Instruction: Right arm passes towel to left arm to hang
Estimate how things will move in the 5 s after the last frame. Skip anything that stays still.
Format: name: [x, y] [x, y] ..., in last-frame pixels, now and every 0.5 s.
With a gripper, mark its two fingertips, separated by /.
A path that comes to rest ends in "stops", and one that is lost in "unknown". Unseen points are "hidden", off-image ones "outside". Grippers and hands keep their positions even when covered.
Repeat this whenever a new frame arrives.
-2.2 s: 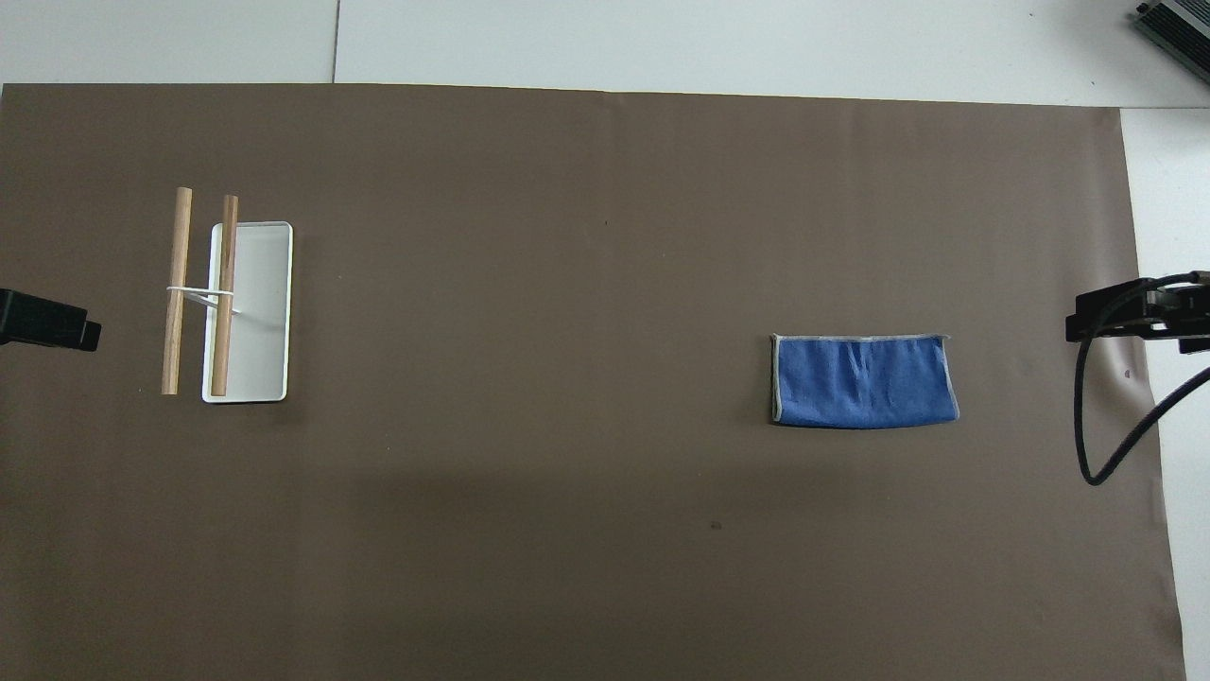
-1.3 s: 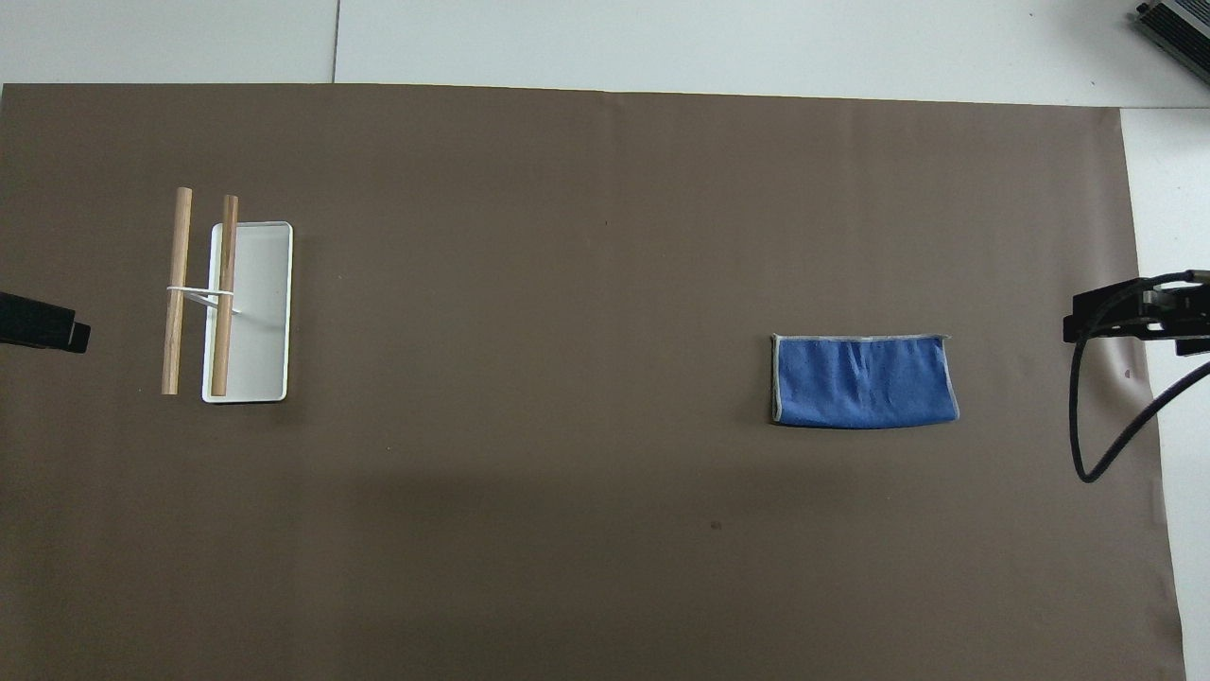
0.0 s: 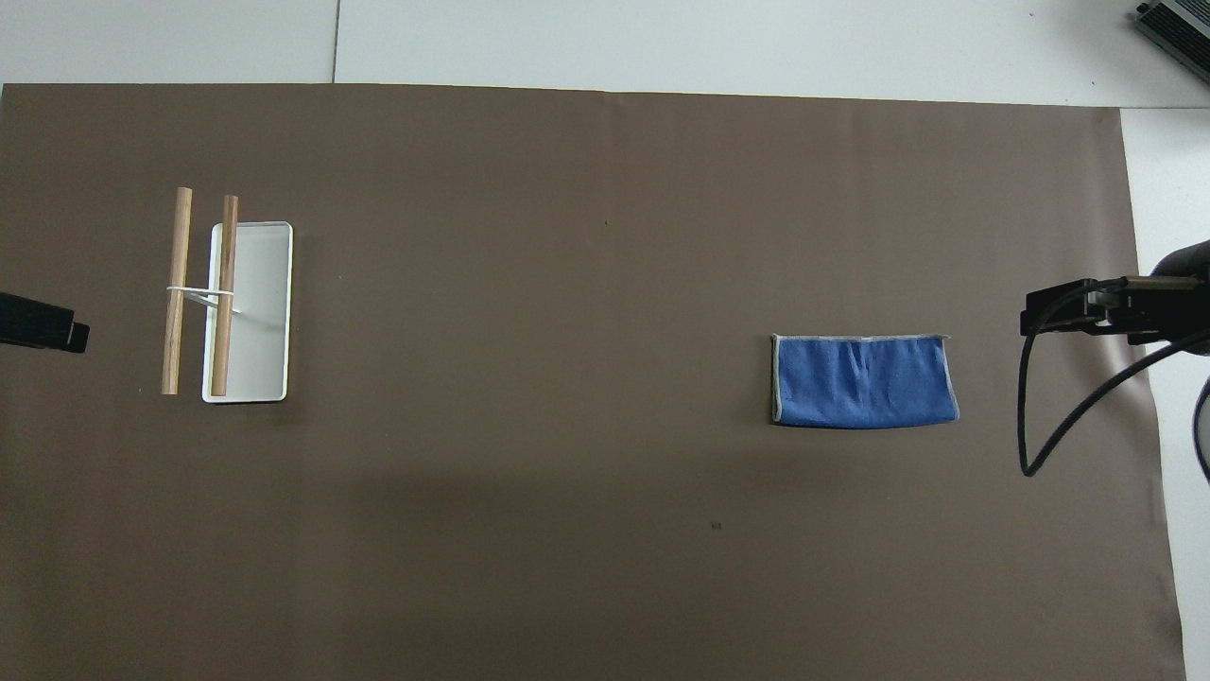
blue towel: [864, 382] [864, 382] [864, 382] [864, 382] [864, 382] [864, 382] [864, 380] [861, 373] [825, 341] [743, 296] [686, 274]
robot's left gripper: [72, 337]/outside [72, 337]/outside [72, 337]/outside [72, 337]/outside [72, 337]/outside [72, 337]/outside [72, 337]/outside [72, 337]/outside [72, 337]/outside [72, 337]/outside [107, 337]/outside
robot's right gripper: [1135, 333]/[1033, 324] [1028, 317]/[941, 314] [948, 320]/[873, 320] [912, 338]/[845, 338] [898, 358]/[834, 358] [895, 367]/[832, 367] [878, 366]/[840, 367] [857, 361]/[854, 361] [832, 317]/[829, 317] [771, 275]/[768, 275] [684, 262]/[682, 261]

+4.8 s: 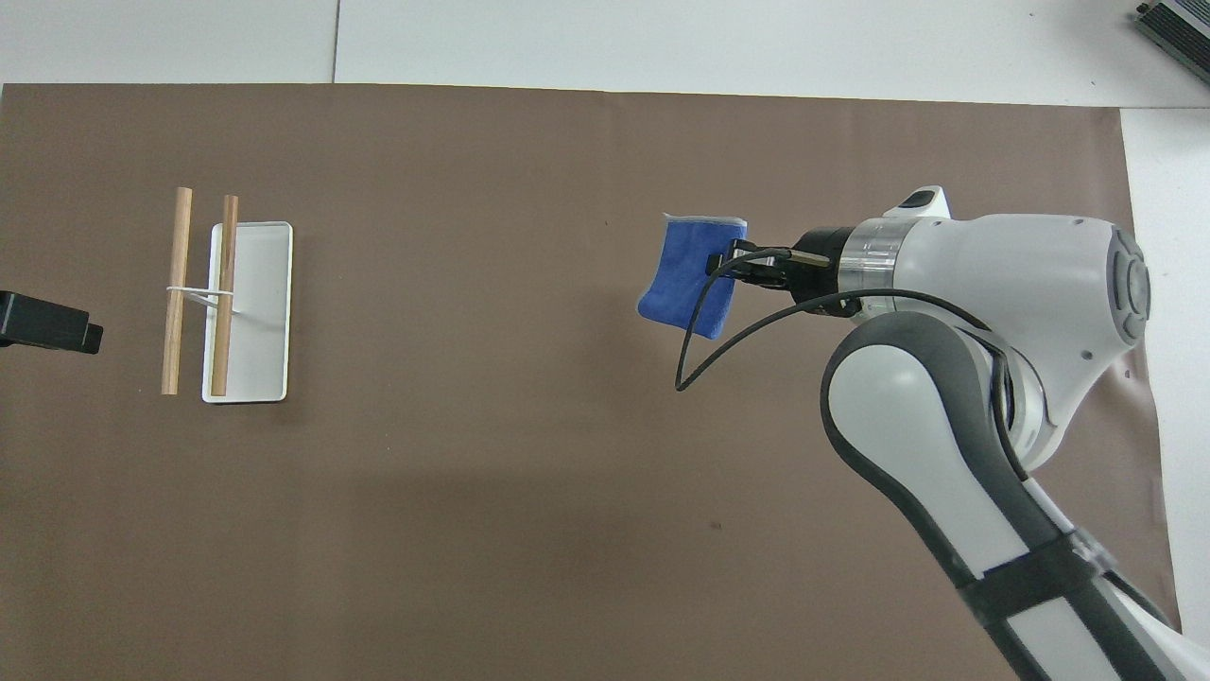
blue towel: [692, 274] [674, 274] [547, 282] [482, 296] [460, 302] [456, 308] [454, 310] [457, 310] [444, 313] [390, 325] [365, 300]
robot's left gripper: [86, 338]/outside [139, 315]/[28, 303] [249, 277]/[153, 297] [317, 260]/[242, 309] [393, 273]/[346, 348] [402, 266]/[384, 355] [411, 272]/[413, 365] [420, 296]/[422, 327] [417, 306]/[417, 308] [363, 282]/[363, 284] [267, 252]/[268, 254]
robot's right gripper: [714, 264]/[711, 263] [638, 259]/[636, 257] [545, 276]/[543, 274] [503, 284]/[502, 282] [474, 297]/[473, 295] [472, 299]/[471, 297] [473, 299]/[471, 297] [473, 298]/[472, 296] [479, 295]/[477, 292] [548, 277]/[523, 244] [644, 241]/[599, 215]

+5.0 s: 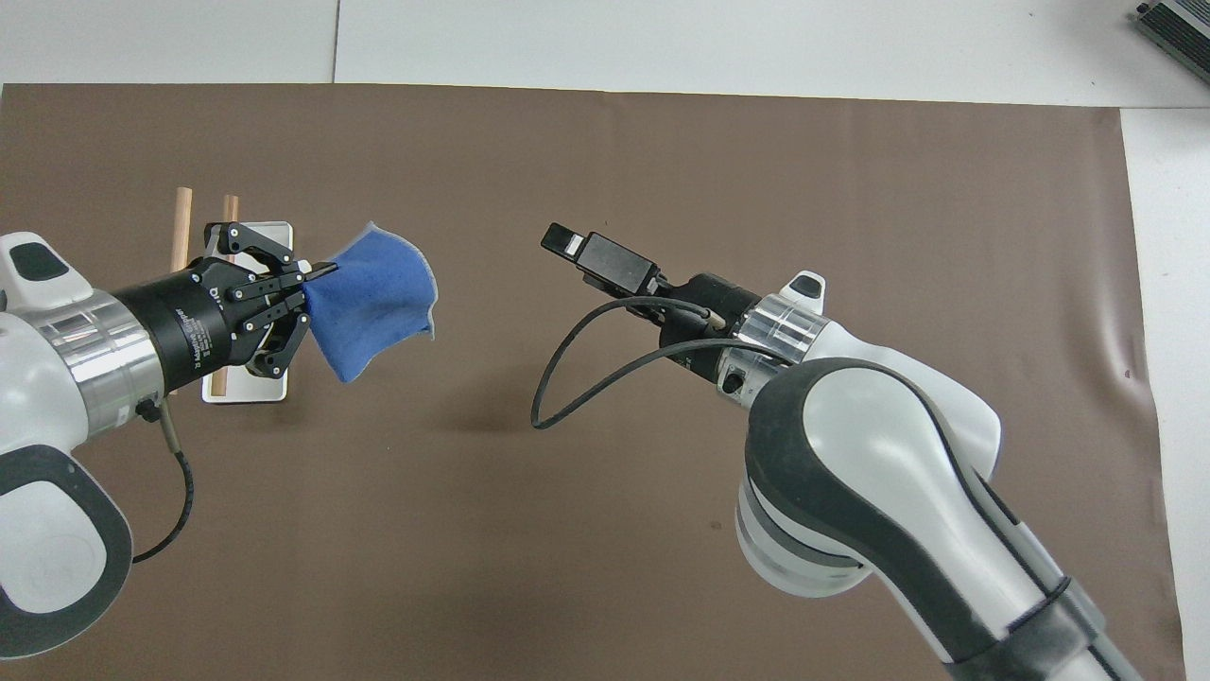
blue towel: [371, 301] [305, 291] [200, 267] [178, 273] [176, 280] [192, 278] [219, 282] stops
robot's left gripper: [275, 254]/[276, 256] [197, 229]/[198, 231] [118, 231]/[120, 233] [71, 247]/[72, 248] [56, 254]/[64, 260] outside/[63, 291] outside/[31, 274] [74, 156]/[119, 238] [167, 110]/[155, 197] [172, 119]/[105, 173] [143, 204]/[36, 218]
robot's right gripper: [636, 245]/[592, 219] [722, 212]/[659, 214] [802, 230]/[734, 263] [870, 250]/[785, 268] [982, 266]/[884, 262] [1147, 300]/[1039, 283] [1191, 317]/[1080, 301] [1194, 322]/[1082, 307] [1181, 333]/[1070, 317] [1168, 333]/[1059, 323] [1166, 335]/[1058, 326]

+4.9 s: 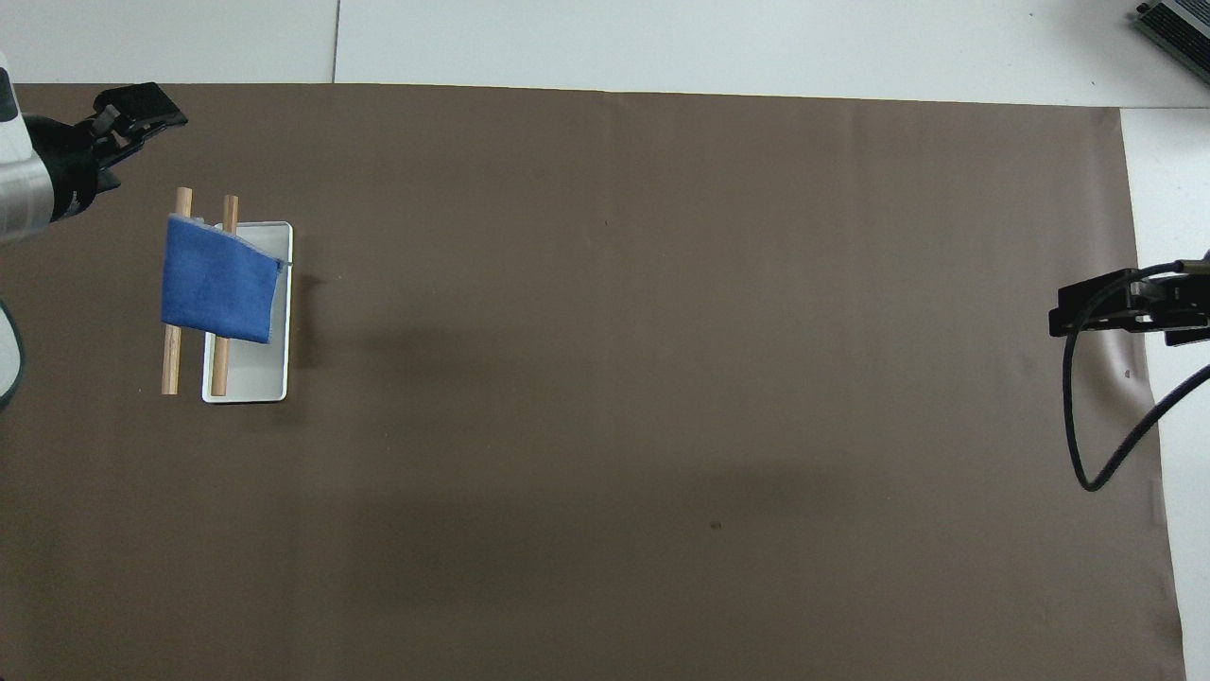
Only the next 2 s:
robot's left gripper: [150, 185]/[48, 207] [119, 270]/[8, 261] [86, 309]/outside [97, 316]/outside [129, 327]/[18, 306]

